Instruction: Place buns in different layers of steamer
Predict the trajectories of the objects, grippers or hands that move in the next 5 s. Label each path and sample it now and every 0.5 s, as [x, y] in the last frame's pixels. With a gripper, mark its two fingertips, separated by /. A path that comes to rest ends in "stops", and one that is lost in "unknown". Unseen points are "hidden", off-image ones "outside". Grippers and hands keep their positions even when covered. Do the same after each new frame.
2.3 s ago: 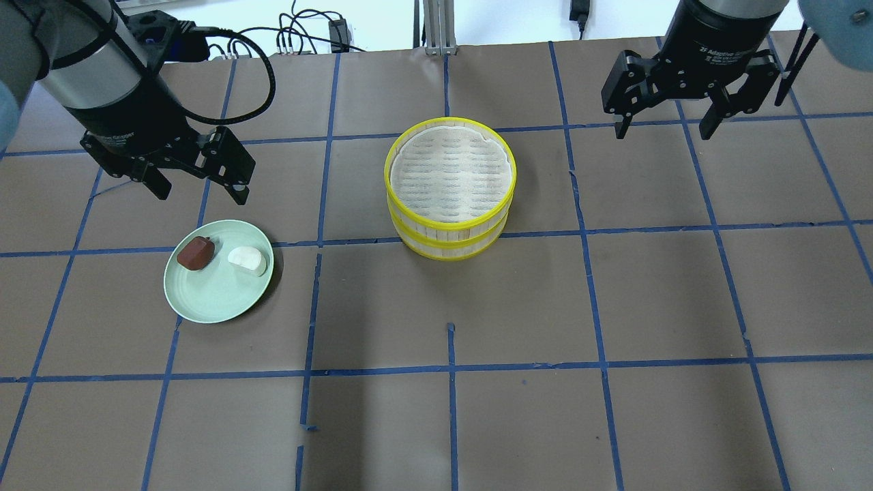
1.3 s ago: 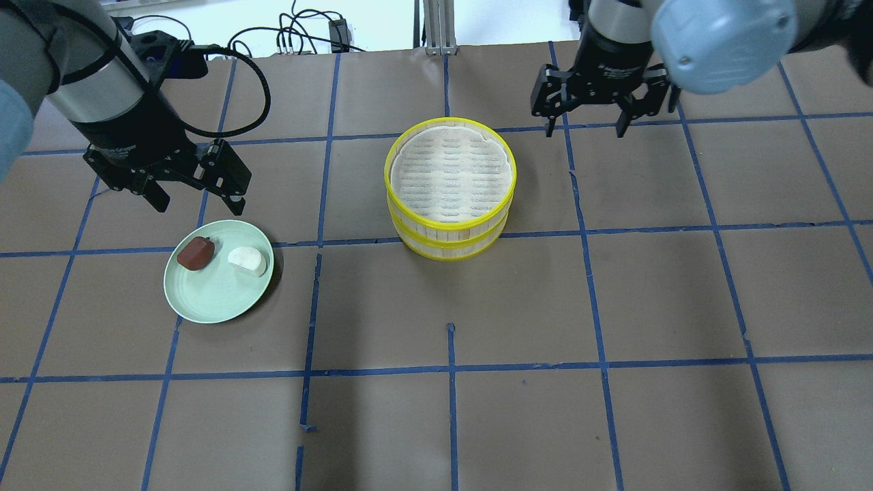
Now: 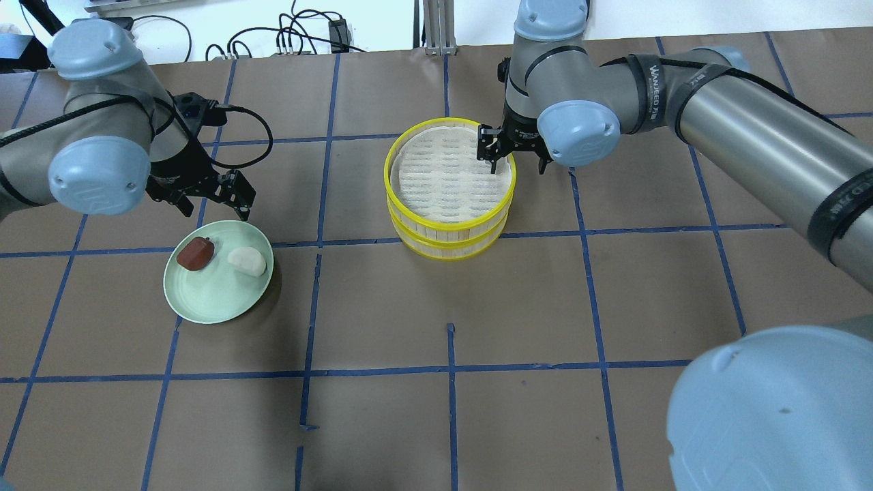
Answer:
yellow-rimmed steamer layer: [450, 180] [456, 176] [565, 154] [612, 147] [632, 147] [632, 147] [632, 147] [574, 141] [526, 146] [492, 159] [458, 173]
white bun: [247, 261] [247, 261] [247, 261] [280, 233] [326, 196] [395, 183] [448, 180] [452, 165] hidden hidden hidden
robot's left gripper: [203, 230]/[252, 235] [214, 247]/[261, 251] [229, 261]/[260, 261] [240, 237]/[247, 237] [322, 191]/[327, 191] [411, 180]/[416, 178] [414, 189]/[443, 178] [344, 164]/[396, 158] [238, 192]/[287, 197] [172, 232]/[217, 241] [169, 245]/[212, 253]
robot's right gripper: [506, 174]/[526, 175] [535, 166]/[539, 166] [636, 139]/[641, 139] [696, 132]/[701, 132] [698, 134]/[703, 134] [698, 135]/[703, 135] [699, 133]/[704, 133] [654, 132]/[660, 132] [542, 151]/[547, 152] [507, 166]/[511, 167] [501, 180]/[505, 180]

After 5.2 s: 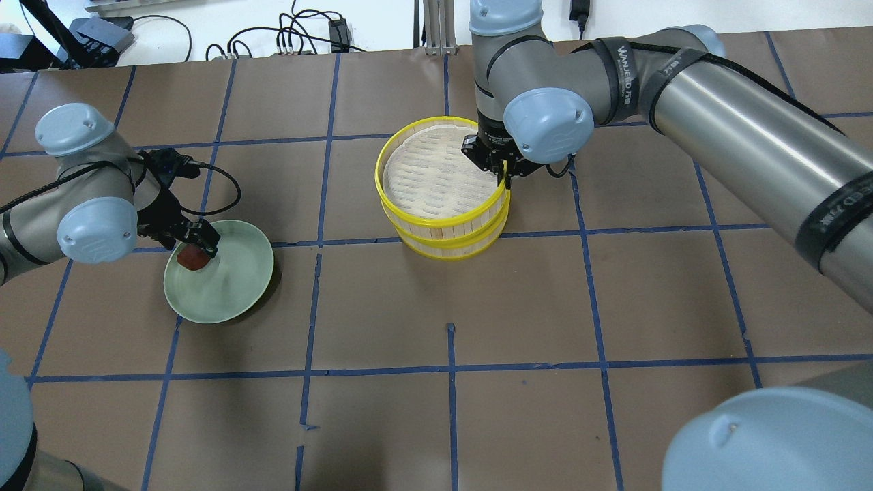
brown bun: [195, 252] [193, 249] [185, 233] [202, 214] [256, 201] [298, 185] [322, 175] [322, 174] [322, 173] [322, 172] [359, 157]
robot's left gripper: [174, 248]/[215, 255] [185, 247]/[205, 251] [182, 227]/[187, 228] [198, 210]/[202, 211] [282, 190]/[286, 190] [320, 173]/[324, 172] [321, 171]/[325, 171] [321, 170]/[325, 170] [320, 171]/[324, 171] [321, 169]/[325, 169] [357, 154]/[361, 154]
robot's right gripper: [503, 183]/[507, 184] [507, 187]/[512, 187] [508, 180]/[512, 181] [508, 183]/[512, 184] [508, 185]/[512, 186] [508, 185]/[513, 186] [510, 184]/[514, 185] [508, 182]/[512, 183] [507, 186]/[514, 188] [503, 181]/[526, 184] [539, 134]/[597, 141]

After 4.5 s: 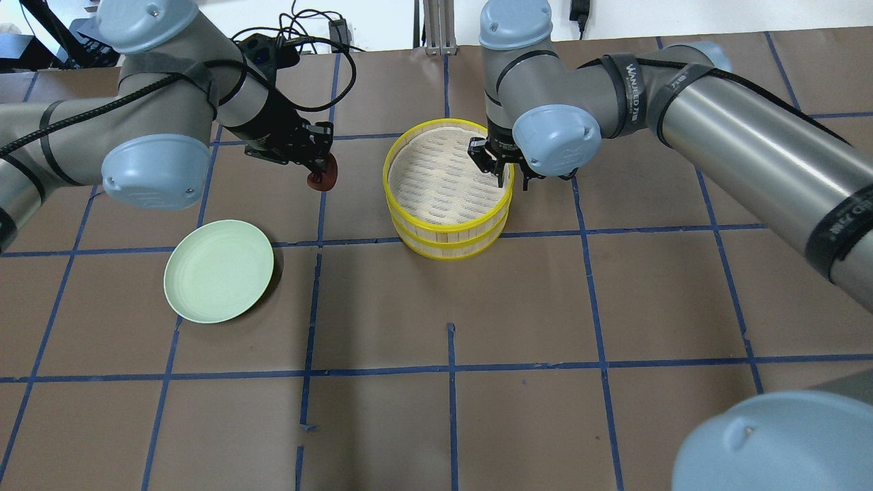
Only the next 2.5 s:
brown bun: [322, 172] [362, 157] [417, 160] [448, 177] [482, 177] [482, 177]
robot's left gripper: [322, 169]/[326, 168] [360, 154]/[364, 154] [415, 158]/[421, 156] [411, 166]/[448, 153] [372, 153]/[428, 141] [243, 167]/[310, 165]
robot's right gripper: [503, 179]/[528, 182] [542, 132]/[602, 139] [604, 113]/[679, 115] [606, 121]/[681, 122] stops

